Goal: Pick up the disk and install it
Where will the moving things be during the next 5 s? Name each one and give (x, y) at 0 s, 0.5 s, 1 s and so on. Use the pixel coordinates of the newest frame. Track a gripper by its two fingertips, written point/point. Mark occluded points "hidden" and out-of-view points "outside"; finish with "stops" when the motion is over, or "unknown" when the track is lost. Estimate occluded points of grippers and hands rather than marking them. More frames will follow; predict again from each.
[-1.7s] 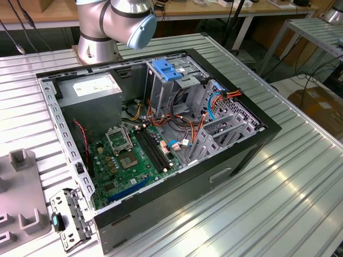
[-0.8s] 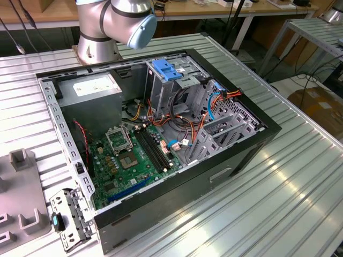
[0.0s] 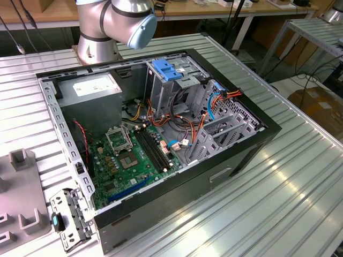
hard disk in blue caddy: hidden hidden hidden (1, 86) (2, 82) (3, 77) (5, 73) (6, 68) (7, 64) (9, 60) (10, 56)

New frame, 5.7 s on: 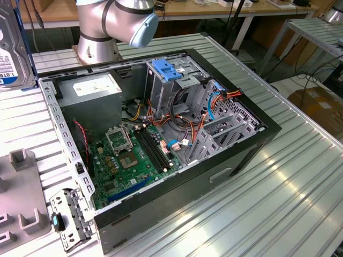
hard disk in blue caddy: (12, 52) (15, 49) (16, 47) (18, 46) (20, 46) (22, 45) (24, 44) (26, 44) (28, 43) (30, 43) (33, 42)

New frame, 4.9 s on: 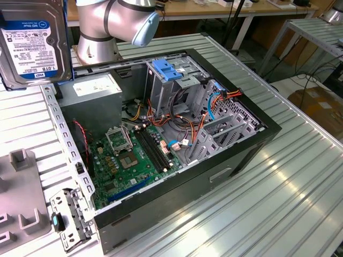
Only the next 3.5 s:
hard disk in blue caddy: (32, 42) (34, 42) (37, 41) (40, 41) (45, 40) (49, 40) (52, 39) (56, 39)
gripper: outside (0, 20)/(3, 31) (7, 20)/(9, 30) (11, 19)/(13, 30) (17, 19)/(20, 29) (21, 19)/(24, 29) (26, 18)/(29, 28) (30, 18)/(33, 28)

